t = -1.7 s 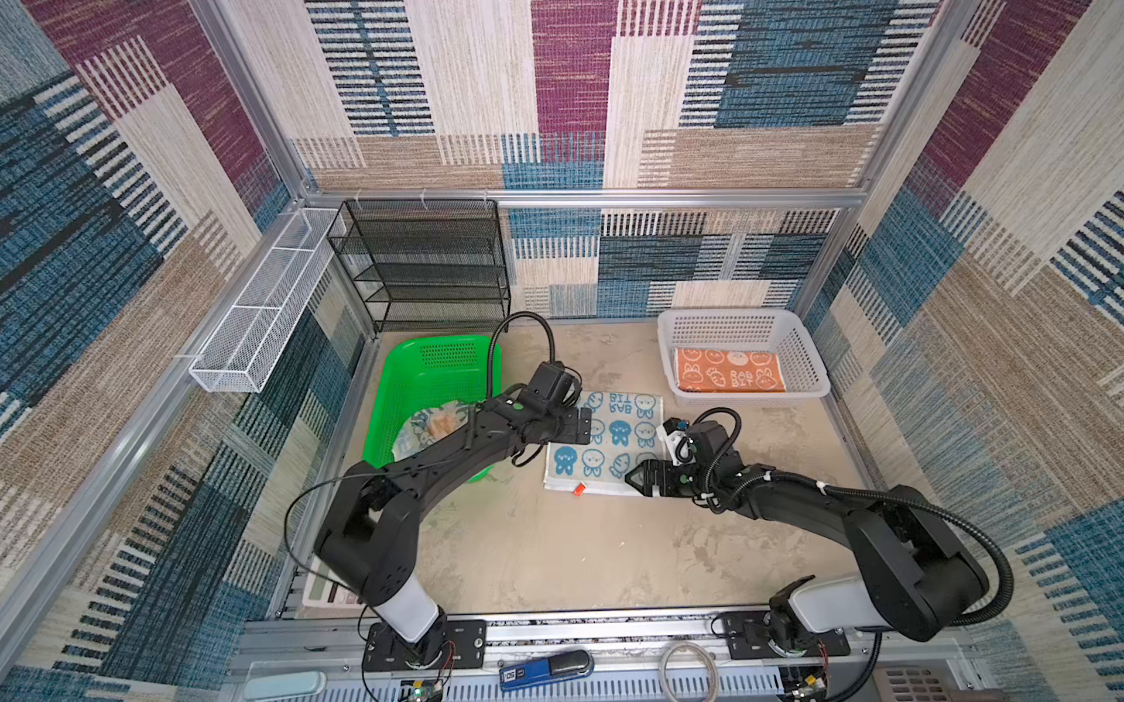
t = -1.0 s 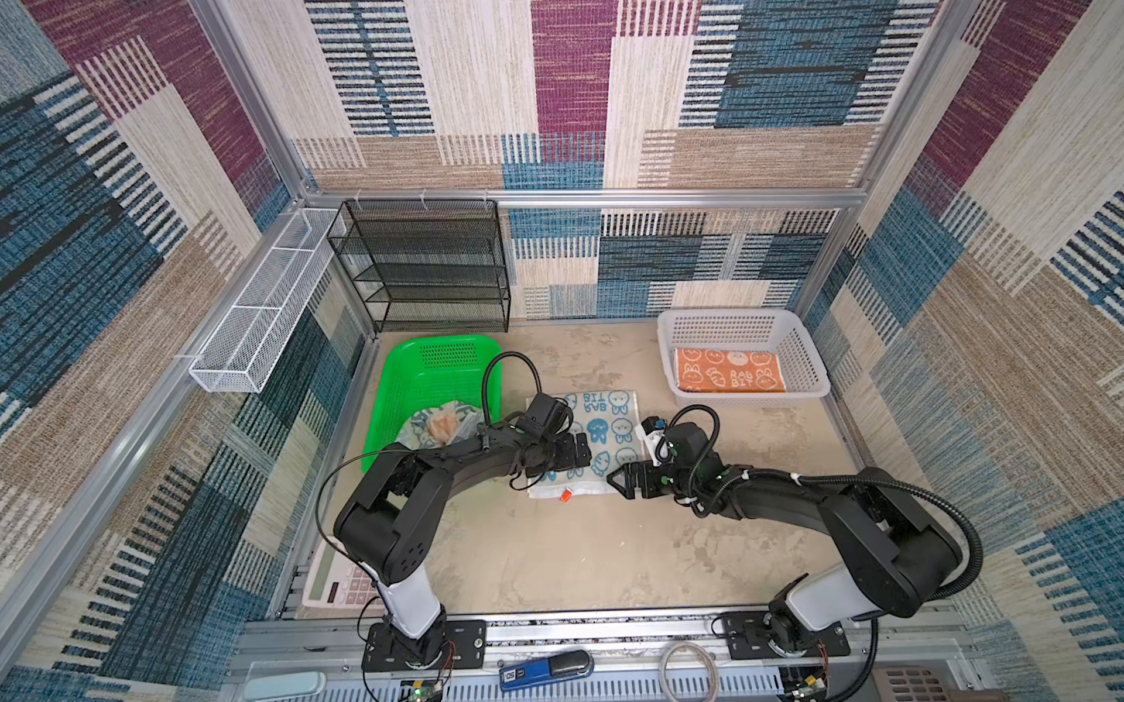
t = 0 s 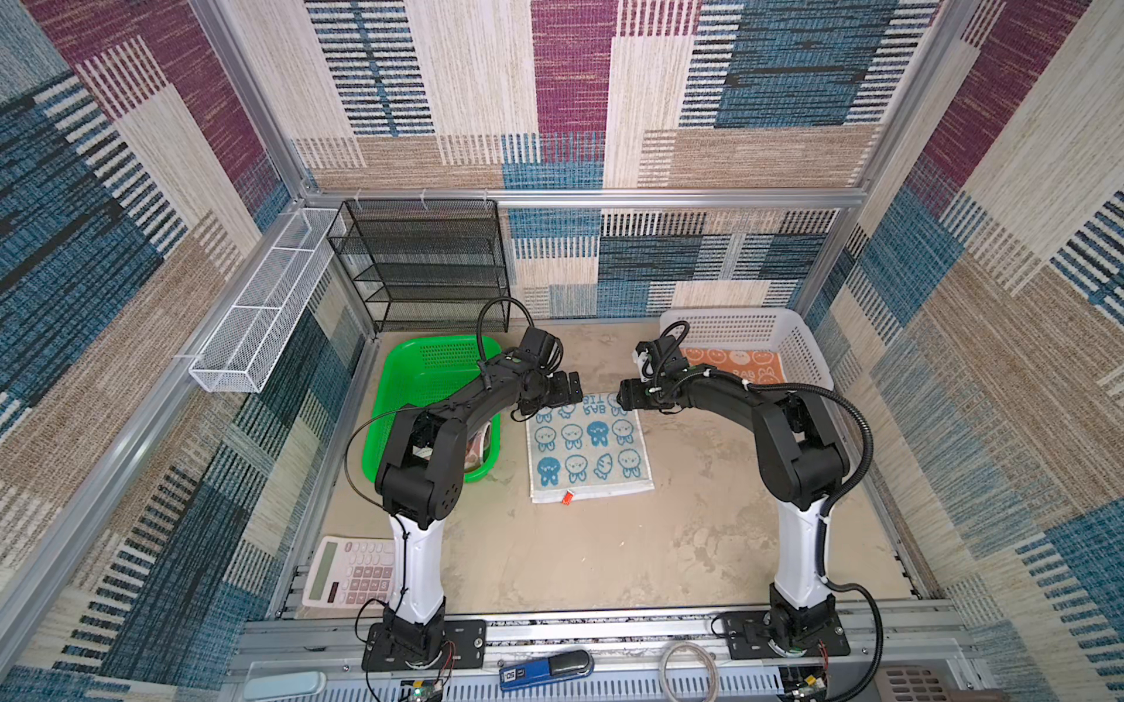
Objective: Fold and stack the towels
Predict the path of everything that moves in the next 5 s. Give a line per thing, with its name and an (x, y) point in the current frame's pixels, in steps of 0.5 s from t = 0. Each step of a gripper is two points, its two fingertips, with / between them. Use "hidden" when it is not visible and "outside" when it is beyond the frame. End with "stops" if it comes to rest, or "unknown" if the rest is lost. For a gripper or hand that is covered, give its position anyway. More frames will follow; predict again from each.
white towel with blue rabbit print: (588, 448) (588, 448) (593, 452) (601, 459) (605, 461) (606, 460) (606, 460) (607, 462) (608, 465) stops
robot's left gripper: (545, 405)/(582, 396) (543, 415)/(580, 407) (542, 416)/(579, 407) (561, 426)/(598, 419) (529, 404)/(568, 397) (529, 425)/(554, 423) (540, 417)/(550, 416) (542, 417)/(543, 417) (539, 408)/(540, 408) (550, 450)/(551, 450) (548, 453)/(549, 453)
robot's right gripper: (618, 399)/(644, 398) (621, 398)/(638, 397) (625, 396)/(629, 396) (636, 407)/(637, 407) (642, 402)/(643, 402) (642, 401)/(643, 401) (642, 402)/(643, 402) (642, 400)/(643, 400) (648, 403)/(649, 403) (664, 445)/(665, 445) (655, 460)/(657, 460)

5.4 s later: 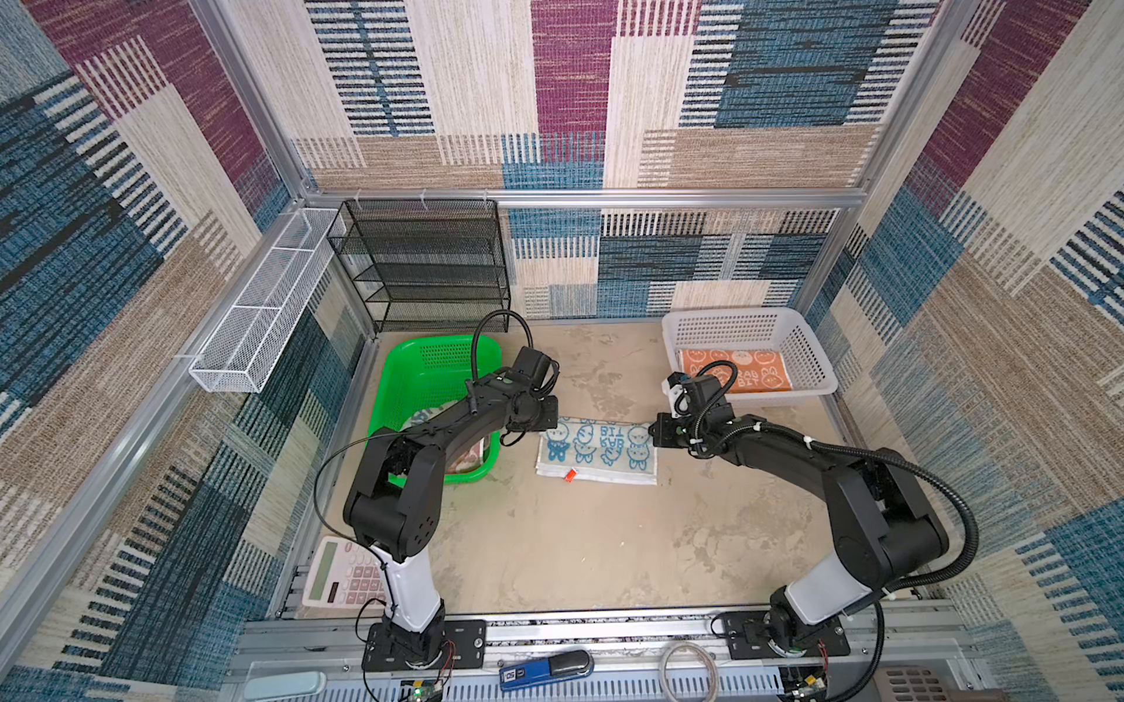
robot's left gripper: (545, 421)/(546, 421) (540, 442)/(541, 442) (542, 436)/(543, 436) (549, 387)/(550, 387) (543, 416)/(544, 416) (543, 424)/(544, 423) (541, 435)/(552, 434) (541, 412)/(581, 409) (552, 460)/(589, 453) (561, 430)/(599, 424) (579, 458)/(617, 454)
robot's right gripper: (649, 431)/(650, 431) (655, 457)/(656, 458) (653, 457)/(654, 457) (652, 414)/(653, 414) (654, 440)/(655, 440) (656, 449)/(658, 449) (647, 460)/(660, 461) (635, 445)/(666, 447) (620, 478)/(648, 480) (642, 452)/(675, 457) (640, 466)/(663, 471)

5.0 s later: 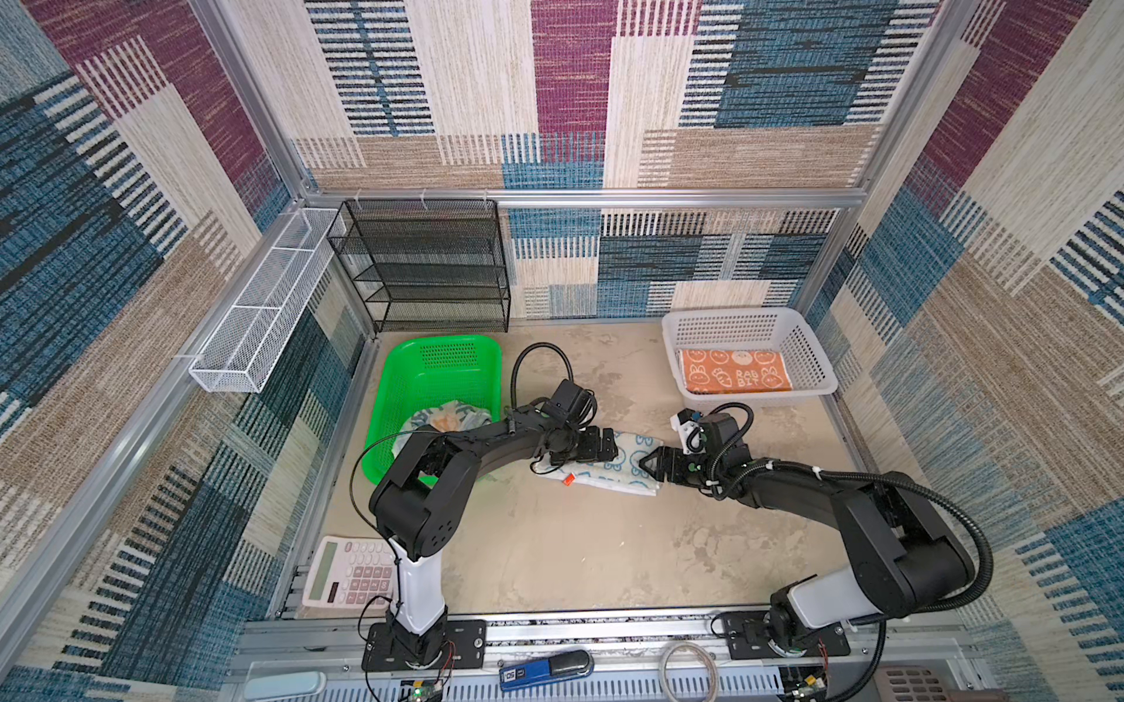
white towel with blue rabbit print: (601, 462) (603, 435) (636, 369) (673, 349) (660, 362) (664, 364) (674, 365) (687, 367) (700, 371) (711, 372) (716, 368)
white plastic basket: (748, 353) (748, 353) (748, 353) (748, 356) (734, 358) (724, 361) (726, 362) (734, 362) stops
orange patterned towel: (736, 370) (736, 370) (736, 370) (736, 374) (725, 377) (714, 380) (717, 381) (726, 381) stops
robot's left gripper: (579, 458)/(617, 454) (582, 456)/(620, 452) (601, 391)/(640, 388) (613, 375)/(651, 373) (601, 382)/(640, 379) (598, 377)/(637, 374) (607, 380)/(645, 378) stops
robot's right gripper: (640, 466)/(663, 471) (644, 465)/(647, 466) (660, 361)/(662, 361) (700, 348)/(702, 349) (671, 383)/(673, 383) (672, 366)/(673, 366) (706, 367)/(708, 367) (729, 372)/(731, 372) (735, 379)/(738, 379) (747, 366)/(750, 366) (755, 358)/(758, 358)

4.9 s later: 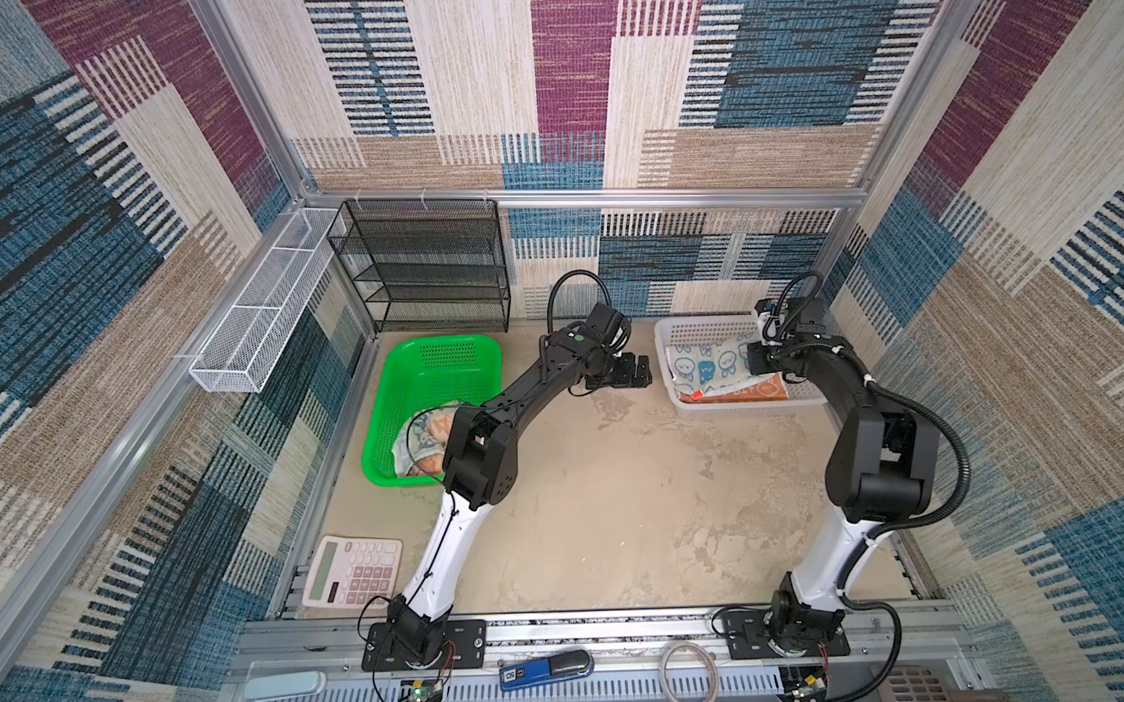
striped towel with RABBIT lettering: (434, 441) (434, 441) (434, 441) (441, 441) (446, 443) (445, 445) (444, 447) (482, 427) (542, 423) (586, 441) (602, 444)
robot's left gripper: (614, 383)/(652, 381) (614, 386)/(652, 384) (611, 385)/(648, 384) (564, 344)/(607, 349) (453, 418)/(500, 414) (456, 458)/(492, 447) (470, 446)/(472, 445) (482, 361)/(484, 361) (612, 361)/(614, 362) (628, 409)/(642, 410) (572, 416)/(614, 416)
robot's right gripper: (753, 357)/(756, 357) (764, 360)/(766, 360) (750, 360)/(788, 358) (744, 318)/(786, 322) (599, 348)/(635, 332) (553, 387)/(590, 365) (553, 383)/(593, 366) (583, 367)/(625, 352) (639, 374)/(685, 366) (661, 393)/(707, 390) (651, 434)/(692, 431)

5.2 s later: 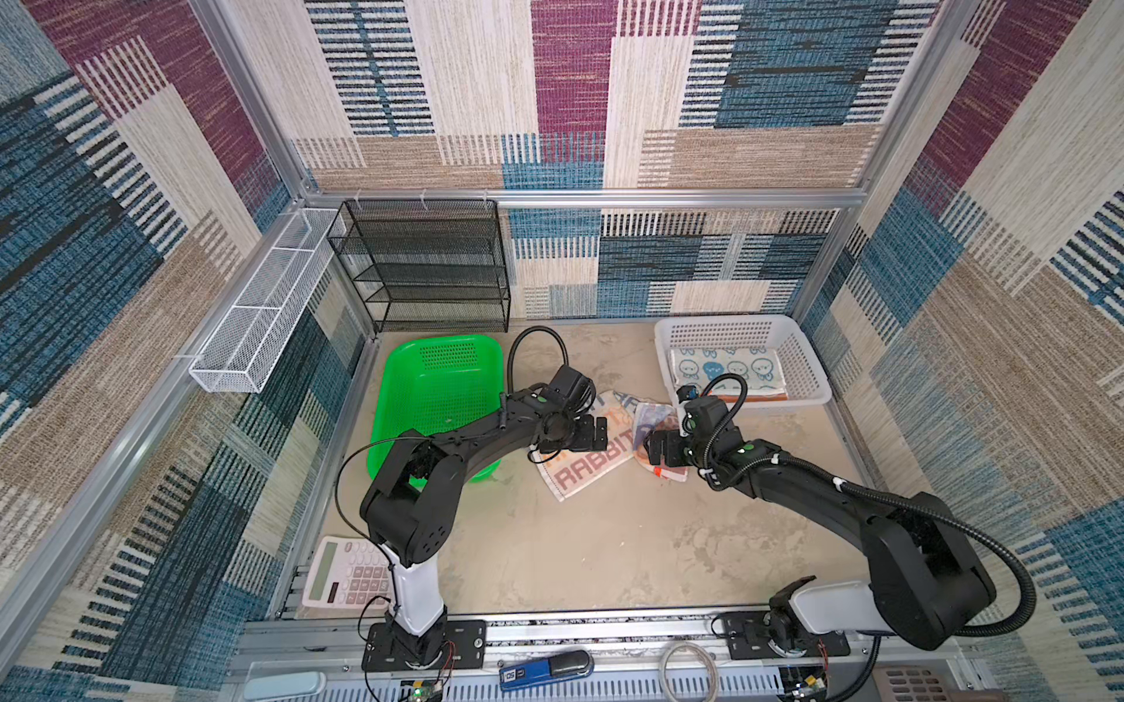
striped towel with RABBIT lettering: (606, 442) (591, 443) (571, 445) (560, 446) (585, 432) (601, 421) (599, 417) (597, 414) (595, 414) (605, 413) (612, 410)
green plastic basket: (437, 407) (435, 407) (421, 405) stops
robot's left gripper: (565, 444)/(606, 441) (523, 458)/(562, 448) (498, 433)/(538, 424) (519, 440)/(561, 434) (528, 469)/(569, 464) (561, 460)/(599, 451) (504, 458)/(545, 443) (495, 474)/(535, 457) (496, 482)/(535, 465) (519, 486)/(558, 472) (551, 486)/(586, 482)
robot's right gripper: (645, 442)/(685, 440) (624, 466)/(657, 462) (600, 442)/(632, 437) (595, 440)/(619, 433) (616, 394)/(625, 392) (606, 391)/(636, 386) (576, 480)/(599, 471) (566, 488)/(586, 479) (592, 471)/(594, 470) (632, 451)/(634, 450) (649, 446)/(652, 445)

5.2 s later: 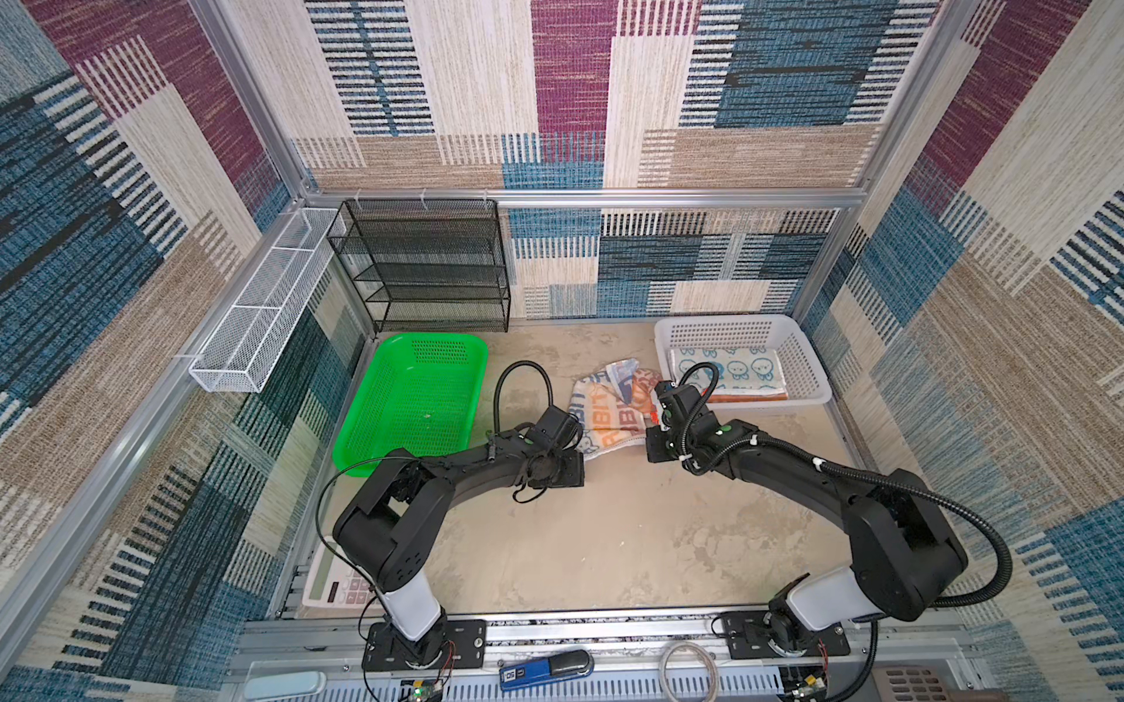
striped towel with RABBIT lettering: (615, 409) (620, 398) (627, 405) (623, 409) (621, 408) (615, 395) (606, 376) (605, 399) (595, 419) (578, 402) (580, 412)
robot's left gripper: (556, 477)/(583, 475) (566, 444)/(568, 445) (560, 475)/(584, 487) (573, 485)/(607, 504) (591, 488)/(592, 488) (547, 387)/(549, 388) (526, 323)/(527, 324) (532, 343)/(534, 345) (526, 317)/(528, 318) (535, 367)/(536, 368) (533, 405)/(534, 406)
robot's right gripper: (650, 441)/(652, 441) (657, 428)/(659, 428) (676, 443)/(678, 443) (670, 438)/(673, 438) (670, 434)/(672, 434) (655, 350)/(658, 350) (689, 283)/(691, 282) (689, 294)/(691, 293) (638, 302)/(640, 302) (635, 355)/(636, 355) (637, 402)/(638, 402)

